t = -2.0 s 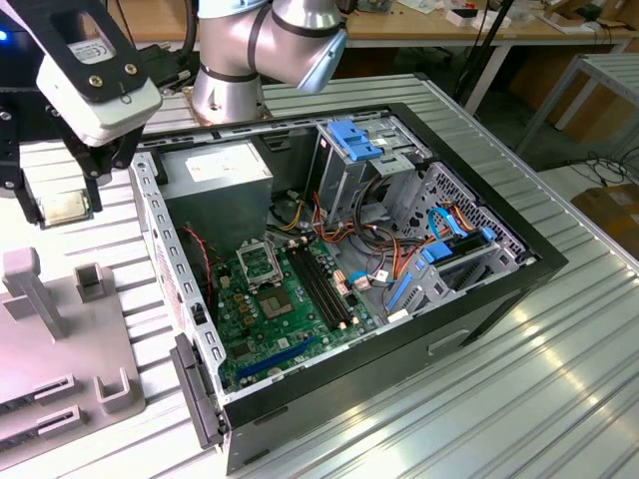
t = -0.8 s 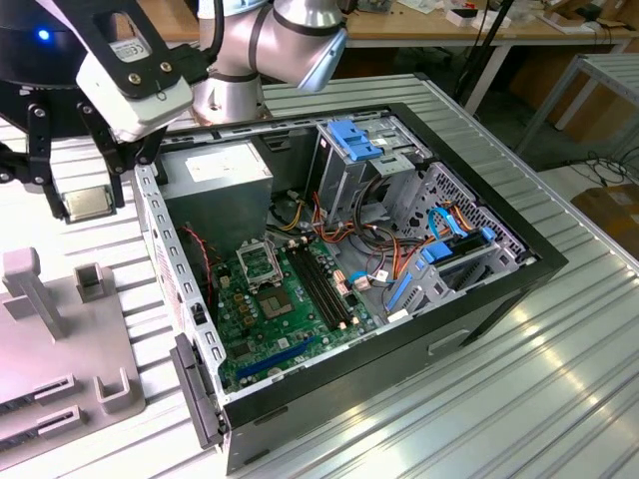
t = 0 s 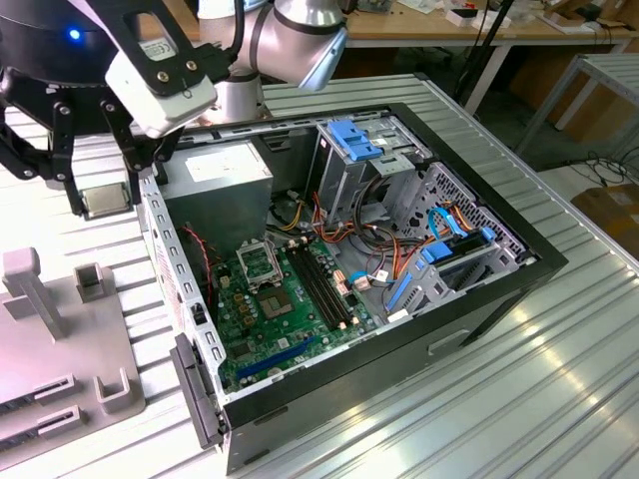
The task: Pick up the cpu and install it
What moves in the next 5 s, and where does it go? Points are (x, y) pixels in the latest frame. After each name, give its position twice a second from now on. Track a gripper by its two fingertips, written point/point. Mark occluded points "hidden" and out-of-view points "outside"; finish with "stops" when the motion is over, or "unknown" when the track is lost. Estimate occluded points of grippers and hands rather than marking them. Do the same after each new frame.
silver square CPU: (106, 201) (116, 199) (126, 197) (136, 195) (146, 193) (154, 192) (155, 191) (161, 190) (171, 189) (180, 187) (190, 185)
gripper: (131, 197)/(82, 205) (140, 195)/(92, 203) (150, 194)/(102, 201) (159, 192)/(113, 199) (169, 190)/(124, 197) (176, 189)/(131, 196) (177, 189)/(132, 196) (182, 188)/(138, 195) (191, 186)/(148, 193) (200, 185)/(158, 191) (210, 183)/(169, 189)

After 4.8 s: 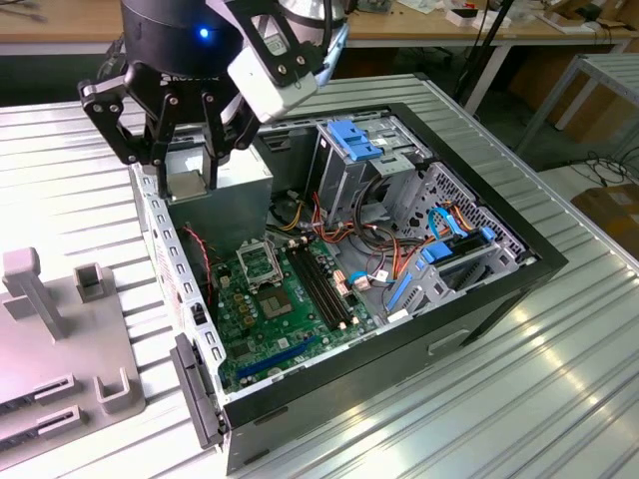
silver square CPU: (186, 186) (196, 184) (206, 182) (213, 180) (221, 179) (229, 178) (238, 176) (246, 176) (251, 176) (257, 176) (264, 176)
gripper: (207, 183)/(166, 190) (215, 182)/(174, 188) (225, 180)/(186, 186) (233, 179)/(194, 185) (240, 178)/(202, 184) (248, 176)/(210, 182) (256, 175)/(219, 181) (264, 174)/(228, 179) (268, 175)/(232, 181) (275, 175)/(240, 181) (279, 174)/(244, 180)

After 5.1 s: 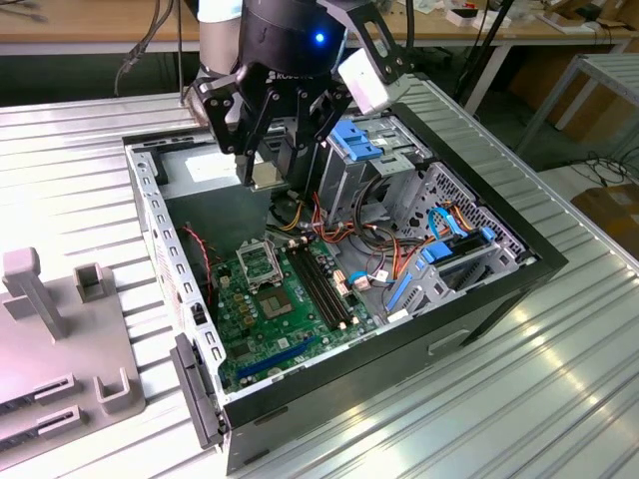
silver square CPU: (266, 176) (266, 175) (267, 175) (267, 175) (267, 177) (266, 181) (266, 186) (265, 189) (265, 192) (265, 196) (264, 200)
gripper: (280, 174)/(245, 180) (282, 174)/(247, 179) (282, 174)/(248, 179) (282, 174)/(248, 180) (282, 176)/(248, 181) (281, 180)/(247, 186) (280, 185)/(247, 191) (280, 189)/(246, 195) (279, 192)/(246, 198) (279, 194)/(246, 200) (278, 199)/(246, 205)

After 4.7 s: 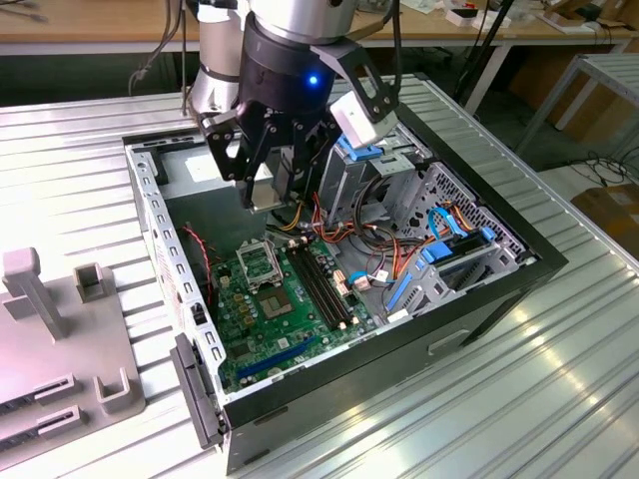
silver square CPU: (265, 198) (264, 201) (264, 204) (263, 208) (263, 211) (263, 213) (263, 213) (262, 214) (262, 216) (262, 223) (264, 233)
gripper: (279, 196)/(246, 202) (278, 201)/(246, 207) (277, 204)/(245, 211) (277, 208)/(245, 215) (276, 211)/(245, 217) (276, 212)/(245, 218) (276, 212)/(245, 219) (276, 212)/(245, 219) (276, 214)/(245, 221) (275, 222)/(244, 229) (278, 236)/(248, 243)

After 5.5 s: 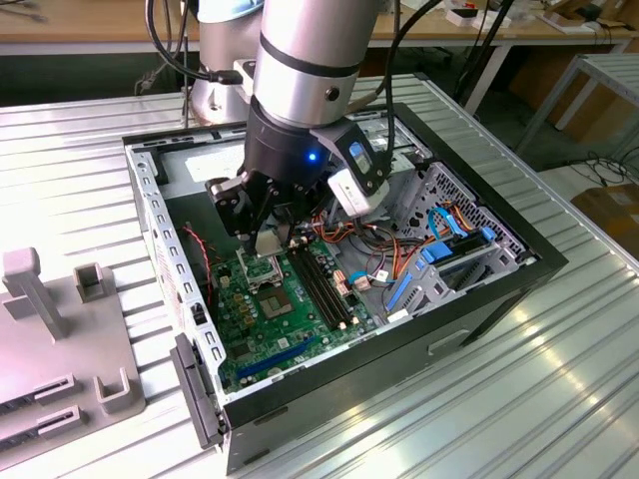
silver square CPU: (268, 242) (269, 244) (271, 245) (272, 247) (273, 250) (274, 255) (273, 261) (271, 268) stops
gripper: (280, 241)/(250, 249) (282, 244)/(251, 252) (282, 244)/(251, 252) (283, 245)/(253, 252) (286, 248)/(257, 256) (287, 253)/(257, 261) (285, 259)/(256, 267) (283, 265)/(255, 273) stops

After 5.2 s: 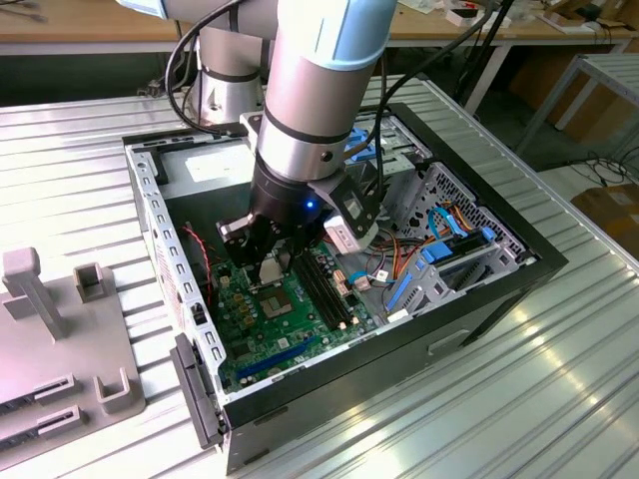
silver square CPU: (271, 270) (272, 274) (274, 279) (274, 285) (274, 290) (275, 294) (277, 298) stops
gripper: (282, 269)/(254, 277) (284, 272)/(257, 280) (285, 277)/(258, 285) (284, 283)/(258, 290) (284, 290)/(259, 298) (285, 293)/(260, 301) (286, 295)/(261, 303) stops

